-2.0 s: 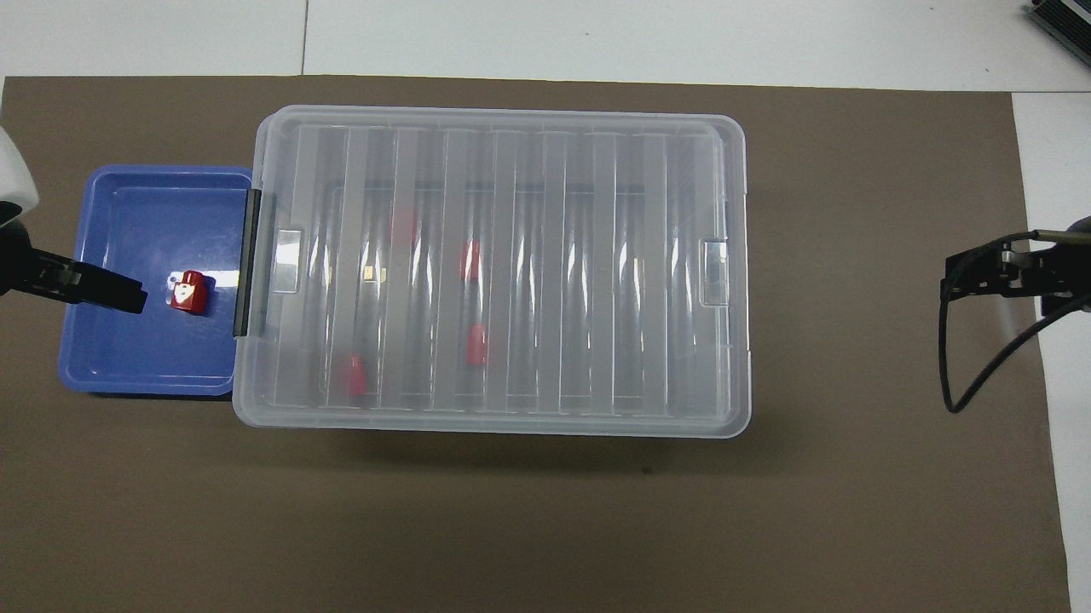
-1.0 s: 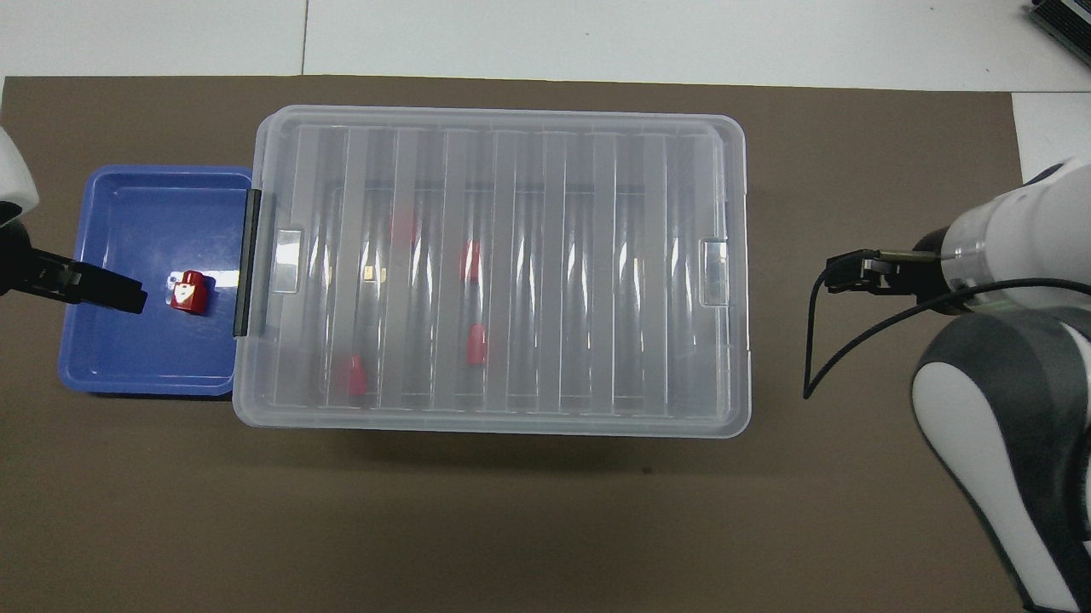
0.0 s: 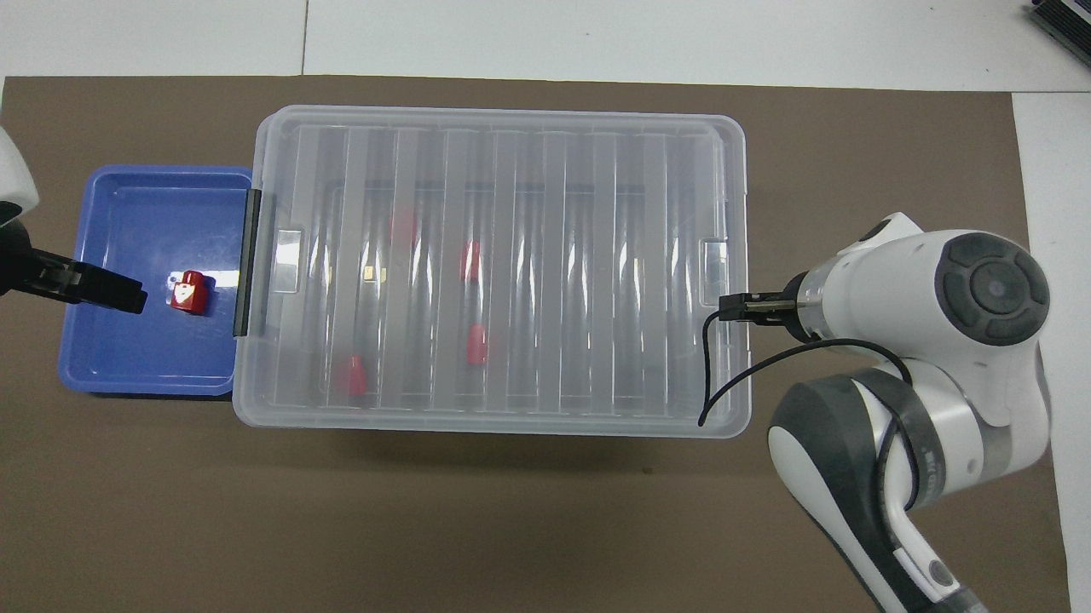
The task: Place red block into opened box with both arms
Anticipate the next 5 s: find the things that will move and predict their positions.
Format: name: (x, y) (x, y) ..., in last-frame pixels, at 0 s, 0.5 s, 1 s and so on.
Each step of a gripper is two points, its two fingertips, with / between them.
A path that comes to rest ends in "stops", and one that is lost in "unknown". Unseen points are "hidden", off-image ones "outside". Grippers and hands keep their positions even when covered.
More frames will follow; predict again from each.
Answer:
clear ribbed plastic lid: (496, 269) (506, 269) (604, 270) (680, 272) (696, 272) stops
red block: (188, 293) (188, 293) (188, 293) (188, 293) (188, 293) (188, 293) (188, 293) (188, 293) (184, 290) (184, 288) (142, 248)
robot's left gripper: (133, 299)/(43, 281) (133, 299)/(43, 281) (133, 301)/(43, 283) (123, 300)/(31, 284) (106, 266)/(22, 251) (173, 274)/(106, 265) (192, 297)/(130, 290) (199, 299)/(143, 293) (193, 301)/(163, 298) (187, 295)/(165, 293) (148, 263)/(121, 264)
robot's right gripper: (808, 314)/(737, 312) (821, 319)/(751, 316) (917, 306)/(847, 312) (994, 305)/(925, 317) (1003, 294)/(931, 307) (1021, 277)/(938, 277) (1010, 261)/(912, 255) (1031, 282)/(934, 266) (1020, 288)/(928, 270) stops

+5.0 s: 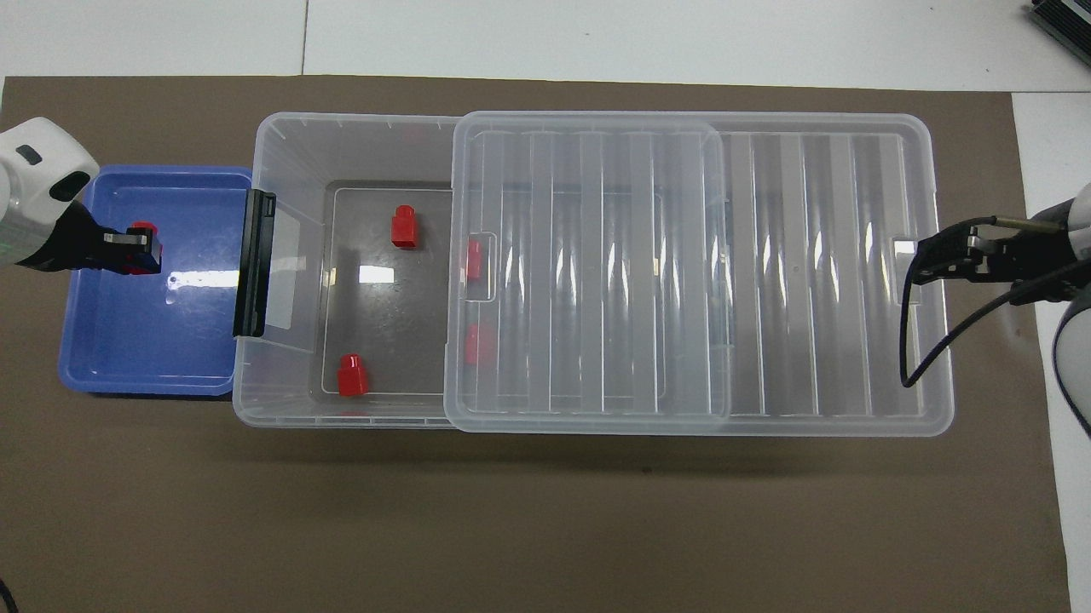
red block: (142, 247) (240, 242) (360, 267) (380, 291) stops
robot's left gripper: (149, 263)/(122, 264) (286, 252)/(258, 259) (371, 282)/(348, 287) (390, 301)/(369, 305) (396, 300)/(375, 304) (405, 294)/(347, 306) (250, 273)/(162, 284) (92, 307)/(1, 303) (103, 306)/(13, 300) stops
robot's right gripper: (1016, 293)/(925, 275) (1013, 294)/(921, 276) (1022, 286)/(937, 268) (1004, 263)/(992, 260) (983, 266)/(982, 266) (964, 277)/(963, 277) (960, 280)/(959, 280) (952, 283)/(951, 283) (945, 276)/(944, 276) (959, 284)/(959, 284) (922, 284)/(922, 284)

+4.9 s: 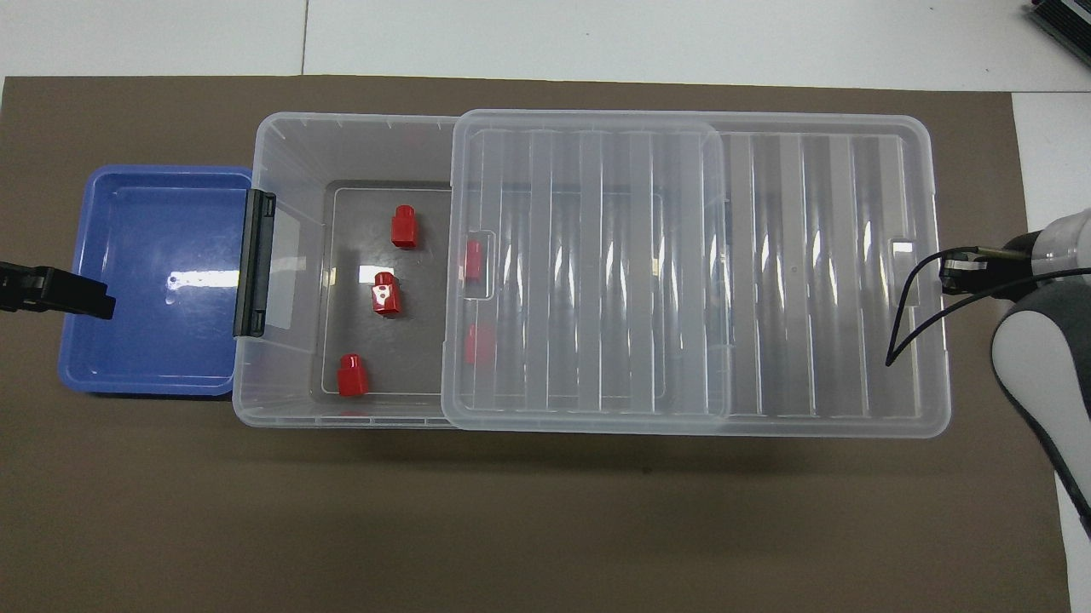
clear ribbed plastic lid: (694, 272) (590, 271) (536, 271) (522, 271) (496, 269) stops
robot's left gripper: (101, 306)/(10, 300) (101, 305)/(10, 300) (101, 305)/(10, 300) (101, 305)/(10, 300) (102, 300)/(12, 293) (84, 276)/outside (70, 276)/outside stops
robot's right gripper: (933, 284)/(932, 284) (846, 297)/(846, 297) (793, 310)/(792, 310) (775, 313)/(774, 313) (758, 309)/(757, 309) (764, 301)/(763, 301) (919, 280)/(861, 277) (1039, 254)/(944, 245) (1061, 281)/(966, 269) (1060, 298)/(965, 286) (1056, 301)/(961, 290)

